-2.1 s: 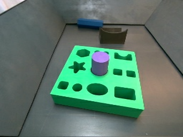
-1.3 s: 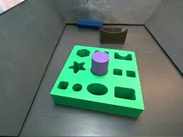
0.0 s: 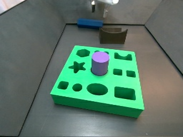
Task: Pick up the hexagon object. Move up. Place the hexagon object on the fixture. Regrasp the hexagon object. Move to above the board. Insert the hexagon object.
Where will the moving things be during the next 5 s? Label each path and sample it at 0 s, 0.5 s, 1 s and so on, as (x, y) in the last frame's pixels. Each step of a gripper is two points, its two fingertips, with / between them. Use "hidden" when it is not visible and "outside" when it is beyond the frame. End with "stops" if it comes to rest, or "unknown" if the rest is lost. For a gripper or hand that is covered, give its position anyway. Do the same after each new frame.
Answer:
blue hexagonal prism: (90, 24) (90, 24) (90, 24) (90, 24) (89, 24) (89, 25) (89, 20) (89, 12) (90, 5) (92, 3) (94, 1)
gripper: (104, 17)/(94, 13) (101, 23)/(96, 18) (98, 27)/(97, 22) (95, 32)/(98, 27) (96, 30)/(97, 28) (95, 30)/(97, 28) (96, 28)/(97, 25) (96, 19)/(97, 17) (97, 8)/(98, 6) outside outside

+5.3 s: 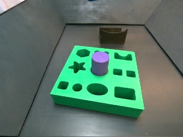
blue hexagonal prism: (96, 0) (101, 0) (109, 1) (111, 0) (112, 0) (114, 4) (114, 12) (115, 21) (114, 25) stops
gripper: outside outside (120, 1)/(112, 1) (120, 1)/(111, 2) (119, 2)/(111, 2) (118, 5)/(110, 5) (116, 22)/(108, 22) (116, 33)/(109, 33) (119, 34)/(106, 33) (123, 26)/(106, 25) (125, 13)/(107, 13)

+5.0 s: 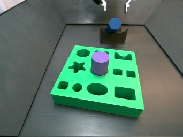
gripper: (125, 13)/(107, 13) (132, 0)/outside outside outside outside outside outside stops

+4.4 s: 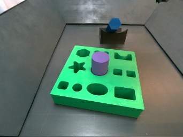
blue hexagonal prism: (114, 25) (114, 25) (114, 25) (114, 25) (114, 25) (114, 25) (113, 26) (113, 22) (112, 13) (111, 5) (110, 0)
gripper: outside outside outside outside (128, 0)/outside (126, 16)/(106, 15) (124, 28)/(106, 27) (118, 27)/(110, 26) (118, 14)/(109, 14) (119, 0)/(109, 0) outside

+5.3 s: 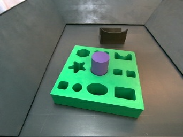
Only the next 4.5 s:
blue hexagonal prism: hidden hidden hidden (89, 0) (88, 5) (87, 13) (86, 20) (83, 31) (83, 37) (85, 37)
green shape-sorting board: (99, 80) (99, 80) (99, 80) (99, 80) (99, 80) (99, 80) (99, 80) (99, 80) (97, 83) (94, 84)
purple cylinder: (100, 63) (100, 63) (100, 63) (100, 63) (100, 63) (100, 63) (100, 63) (100, 63) (98, 65) (96, 66)
gripper: outside outside outside outside outside outside (93, 14)/(81, 10) (87, 28)/(77, 24) (86, 37)/(79, 32) (88, 36)/(81, 31)

